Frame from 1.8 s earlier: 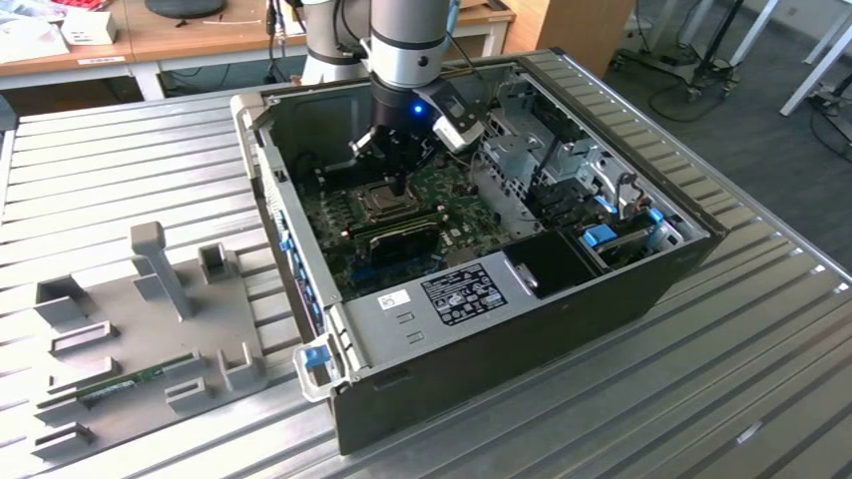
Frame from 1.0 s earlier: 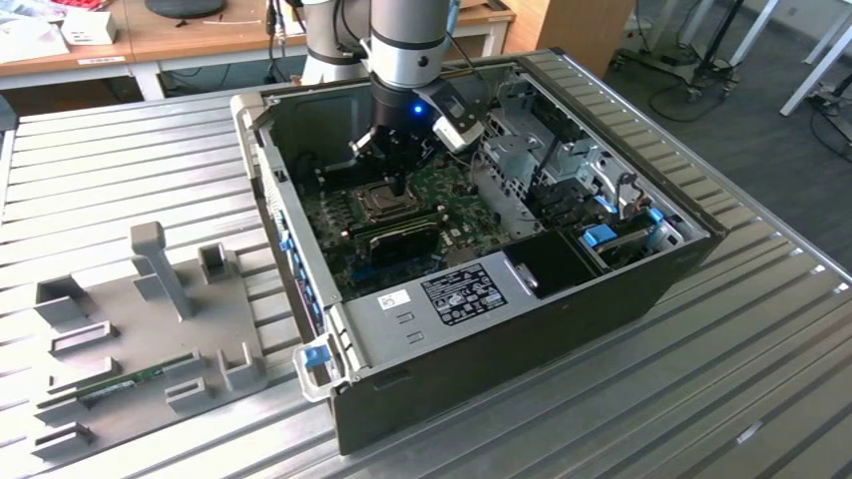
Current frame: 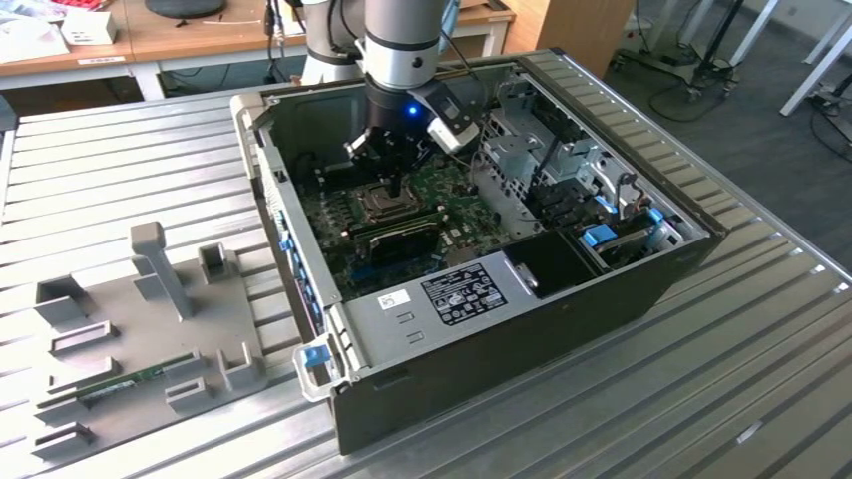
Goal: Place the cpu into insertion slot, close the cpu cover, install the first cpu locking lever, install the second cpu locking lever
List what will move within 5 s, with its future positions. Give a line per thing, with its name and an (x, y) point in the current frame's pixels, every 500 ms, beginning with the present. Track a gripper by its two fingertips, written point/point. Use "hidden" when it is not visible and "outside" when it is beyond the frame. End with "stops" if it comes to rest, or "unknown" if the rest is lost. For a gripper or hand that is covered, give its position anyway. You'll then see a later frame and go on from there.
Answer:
gripper: (395, 192)/(394, 192) (392, 193)/(392, 193) (390, 194)/(390, 195) (388, 197)/(387, 197) (385, 201)/(385, 201) (384, 203)/(383, 203) (382, 204)/(382, 204) (378, 207)/(378, 207) stops

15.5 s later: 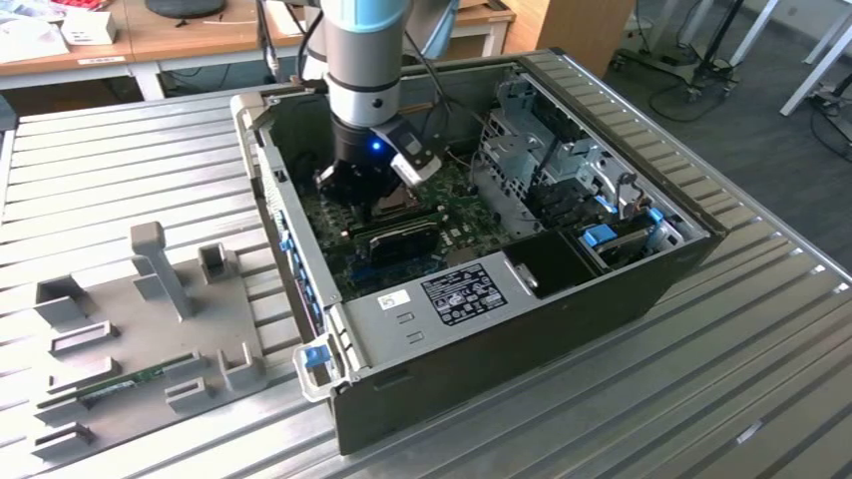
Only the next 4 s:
gripper: (368, 218)/(368, 218) (368, 210)/(368, 210) (368, 205)/(368, 205) (372, 204)/(372, 204) (385, 201)/(384, 201) (395, 198)/(394, 198) (396, 193)/(395, 193) stops

